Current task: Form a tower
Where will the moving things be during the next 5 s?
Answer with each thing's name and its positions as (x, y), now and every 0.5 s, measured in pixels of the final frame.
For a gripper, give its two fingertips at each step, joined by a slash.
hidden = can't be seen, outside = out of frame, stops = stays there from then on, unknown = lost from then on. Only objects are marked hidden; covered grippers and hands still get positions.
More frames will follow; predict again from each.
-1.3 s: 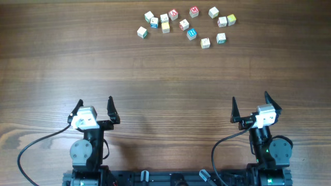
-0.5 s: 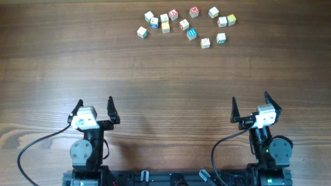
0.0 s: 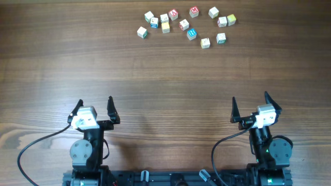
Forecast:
robot's left gripper: (82, 100)/(110, 97) (84, 98)/(114, 100) (88, 70)/(118, 72) (115, 75)/(141, 82) (120, 68)/(147, 77) (128, 56)/(155, 63) (134, 73)/(158, 77) (142, 49)/(168, 51) (145, 9)/(172, 8) (163, 4)/(188, 3) (161, 25)/(182, 23)

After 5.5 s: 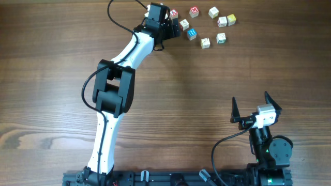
robot's left gripper: (159, 31)/(178, 27) (160, 27)/(172, 25) (162, 30)/(168, 28) (163, 38)/(168, 37) (173, 67)/(177, 67) (177, 73)/(182, 74) (174, 74)/(182, 74) (171, 71)/(183, 71) (162, 68)/(186, 68) (135, 65)/(165, 64) (82, 80)/(113, 68)

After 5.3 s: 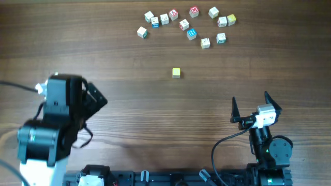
robot's left gripper: (70, 113)/(96, 93) (68, 121)/(94, 100) (71, 120)/(96, 100) stops
robot's right gripper: (234, 98)/(264, 92) (229, 101)/(257, 90) (203, 166)/(204, 138) (207, 127)/(223, 103) (217, 105)/(230, 99) (214, 66)/(231, 73) (216, 37)/(235, 47) (189, 20)/(210, 20) (181, 37)/(197, 32) (183, 35)/(193, 32) (190, 22)/(196, 21)

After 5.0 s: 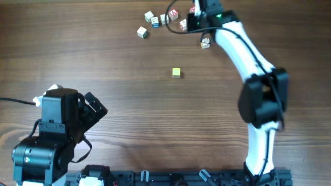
block with blue H and red face: hidden hidden (175, 91) (175, 91) hidden hidden (167, 69) (167, 69) (167, 69) hidden hidden
robot's right gripper: (190, 22)/(196, 21) (173, 48)/(181, 48) (171, 66)/(179, 67) (166, 80)/(185, 78) (176, 92)/(181, 90) (173, 64)/(181, 64) (168, 58)/(178, 60) (155, 62)/(168, 65) (160, 62)/(172, 67) (165, 70)/(171, 72) (177, 61)/(184, 64)

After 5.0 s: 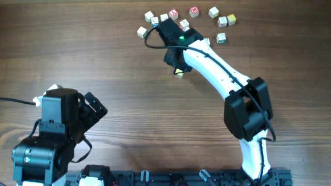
robot's right gripper: (177, 61)/(184, 64) (178, 67)/(185, 70) (171, 66)/(189, 75) (177, 74)/(182, 76) (167, 73)/(190, 73) outside/(226, 3) (215, 32)/(231, 38) (216, 41)/(225, 41) (217, 45)/(223, 45) (180, 53)/(187, 53) (175, 64)/(182, 65)

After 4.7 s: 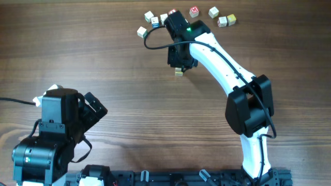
robot's right gripper: (176, 65)/(182, 65) (175, 65)/(183, 65) (171, 68)/(189, 68) (176, 71)/(185, 71) (171, 71)/(188, 72) (176, 73)/(183, 73) (177, 73)/(183, 73) (176, 72)/(182, 72) (172, 74)/(180, 74) (167, 74)/(187, 74) (162, 63)/(184, 64)

